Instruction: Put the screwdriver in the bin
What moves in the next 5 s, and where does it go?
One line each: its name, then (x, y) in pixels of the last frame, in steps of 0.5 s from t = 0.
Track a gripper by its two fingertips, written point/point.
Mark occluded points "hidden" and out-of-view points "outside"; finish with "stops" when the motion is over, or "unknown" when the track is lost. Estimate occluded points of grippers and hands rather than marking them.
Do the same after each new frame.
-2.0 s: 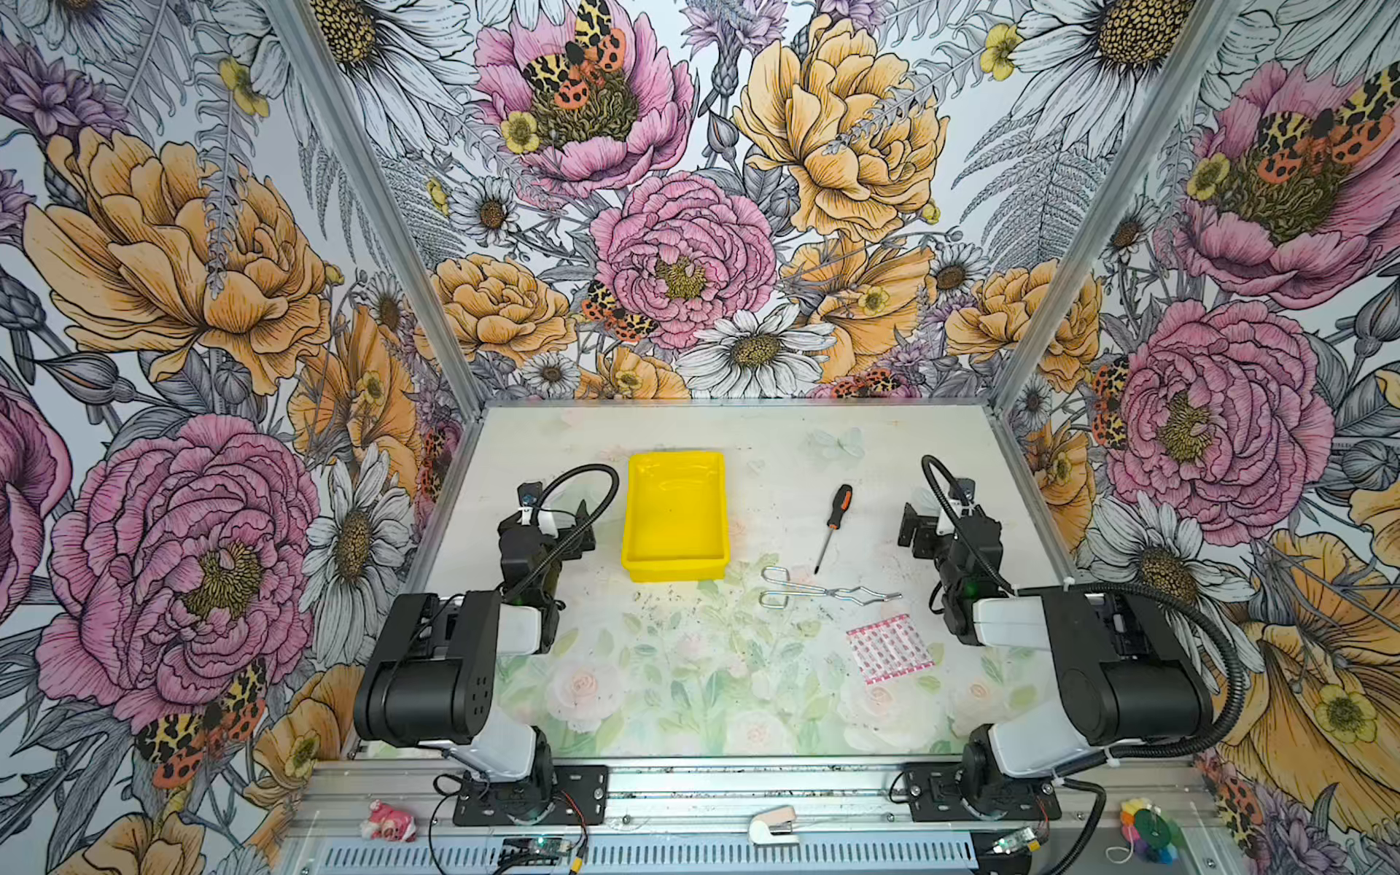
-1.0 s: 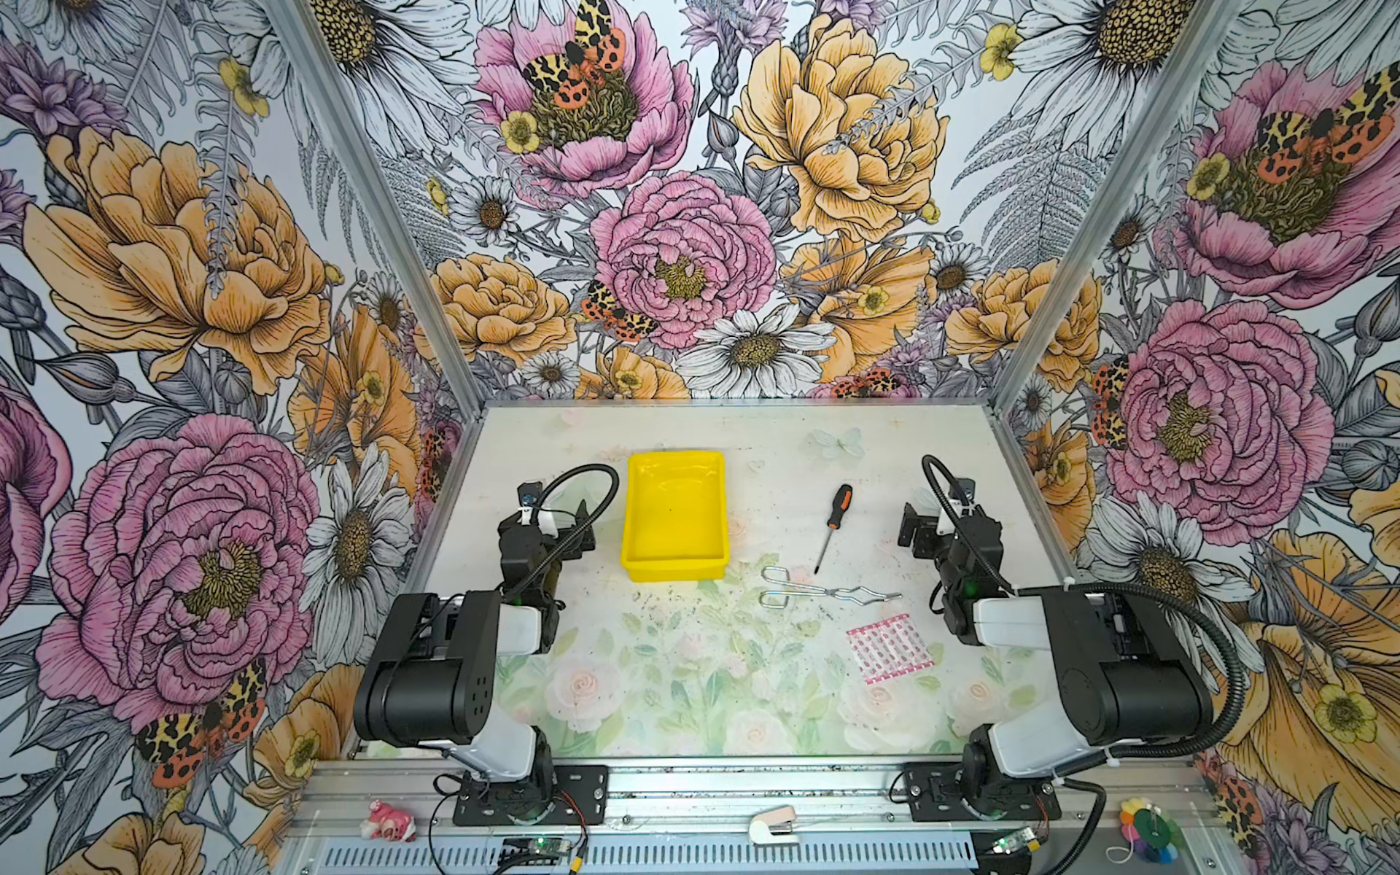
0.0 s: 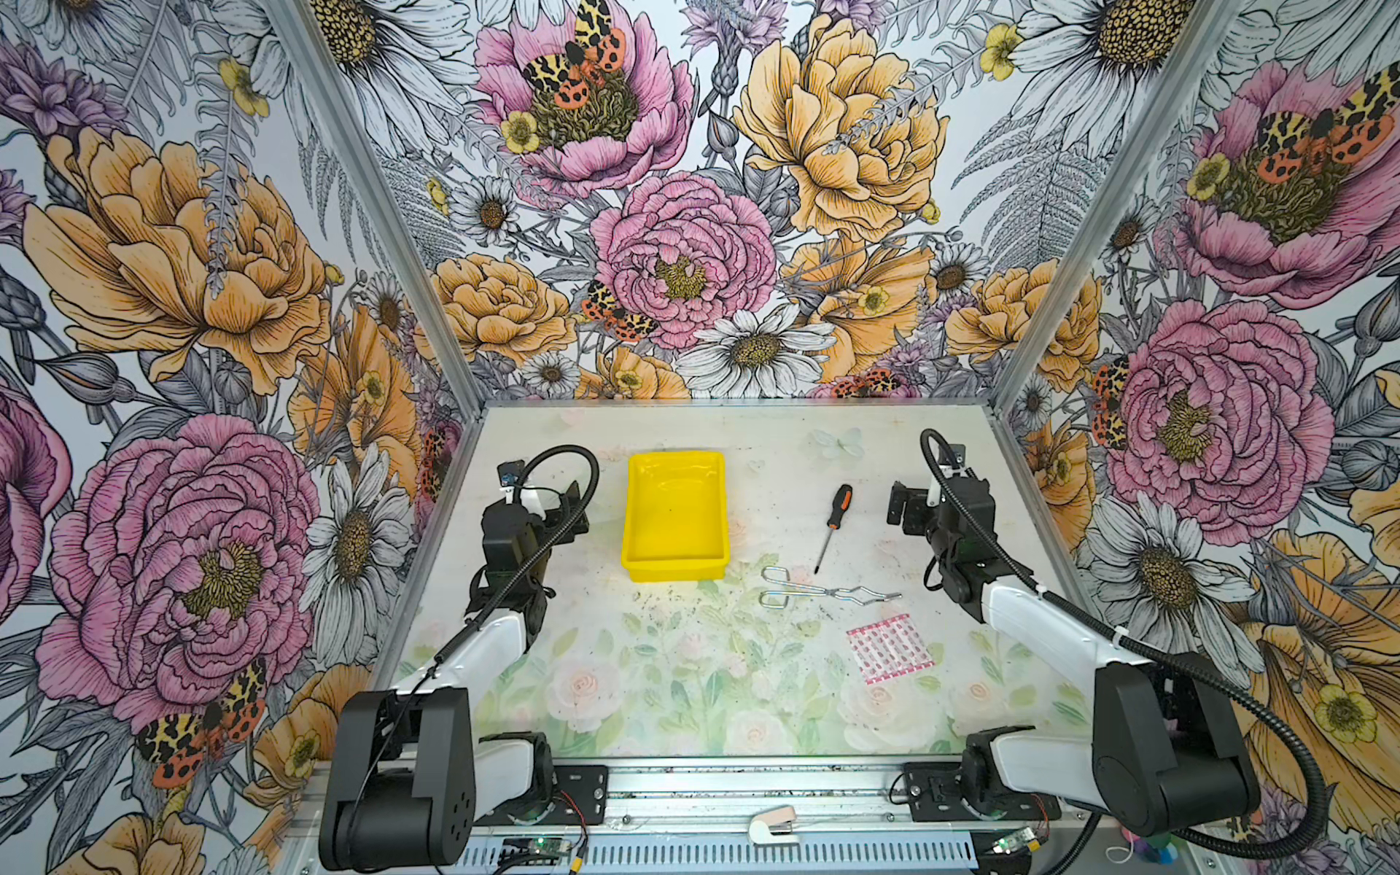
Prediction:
black and orange screwdriver: (833, 525) (833, 525) (833, 525) (834, 525) (835, 527) (818, 526) (751, 482) (687, 492) (685, 510) (685, 512) (658, 514)
left gripper: (584, 527)/(577, 488) (629, 542)/(629, 506) (669, 555)/(677, 522) (675, 551)/(684, 518) (663, 549)/(670, 514) (636, 554)/(640, 516) (628, 556)/(630, 518) stops
right gripper: (890, 521)/(897, 486) (855, 515)/(864, 484) (830, 501)/(841, 470) (825, 510)/(838, 482) (828, 516)/(839, 490) (810, 513)/(820, 484) (746, 467)/(753, 436) (682, 477)/(689, 446) (681, 496)/(687, 469) (678, 501)/(687, 472) (672, 484)/(681, 455)

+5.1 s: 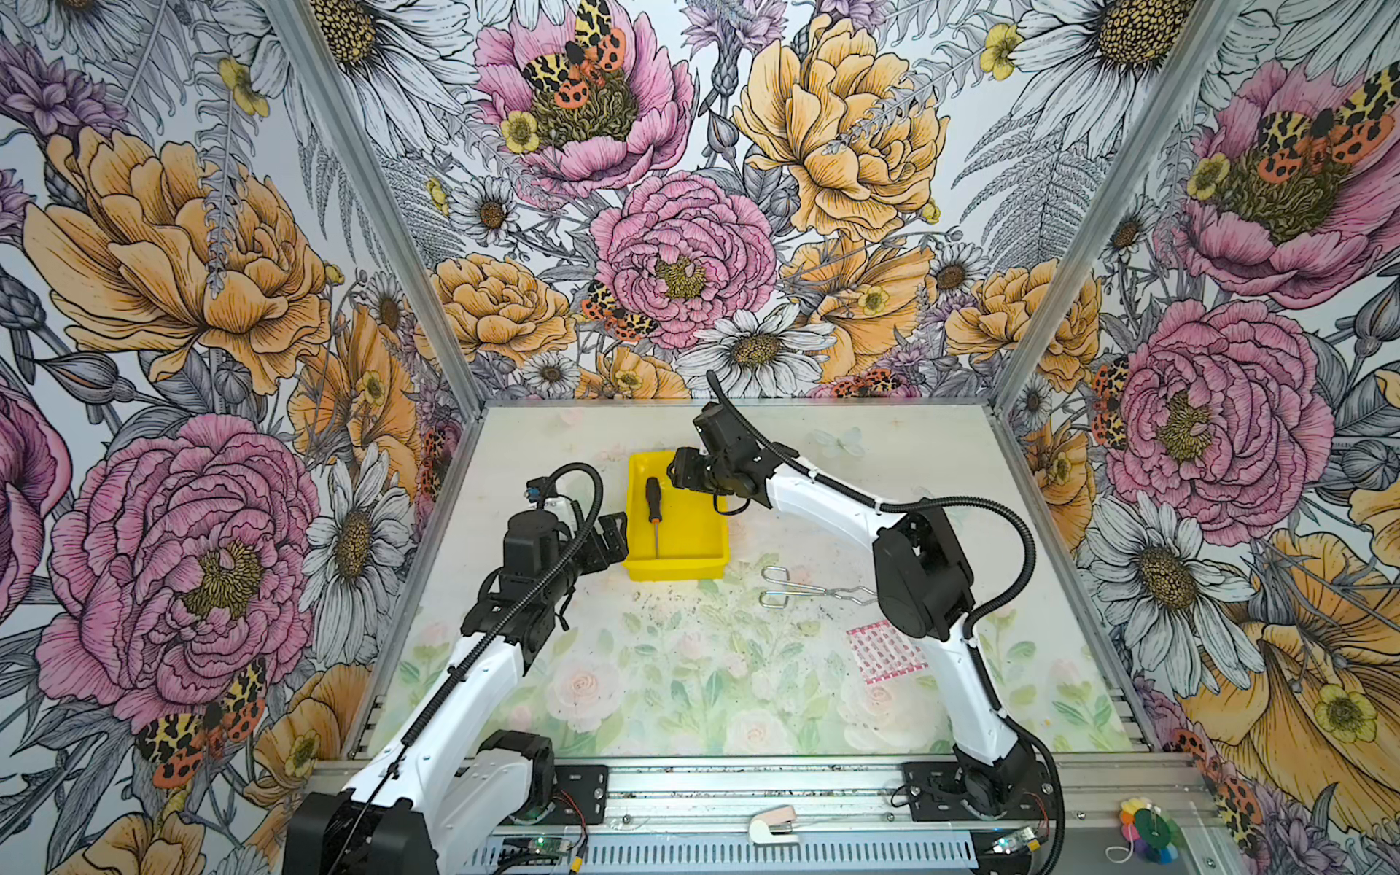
left gripper: (623, 556)/(623, 516) (628, 556)/(628, 518) (595, 556)/(588, 518) (578, 574)/(567, 535) (573, 595)/(562, 554) (574, 598)/(564, 556) (581, 589)/(575, 547) (587, 564)/(583, 523) (591, 536)/(586, 499) (589, 535)/(585, 496) (594, 548)/(589, 510)
right gripper: (672, 481)/(680, 453) (728, 486)/(731, 451) (783, 522)/(782, 482) (858, 545)/(862, 503) (910, 581)/(919, 541) (927, 602)/(935, 563) (921, 597)/(928, 560) (913, 571)/(920, 534) (910, 545)/(917, 507) stops

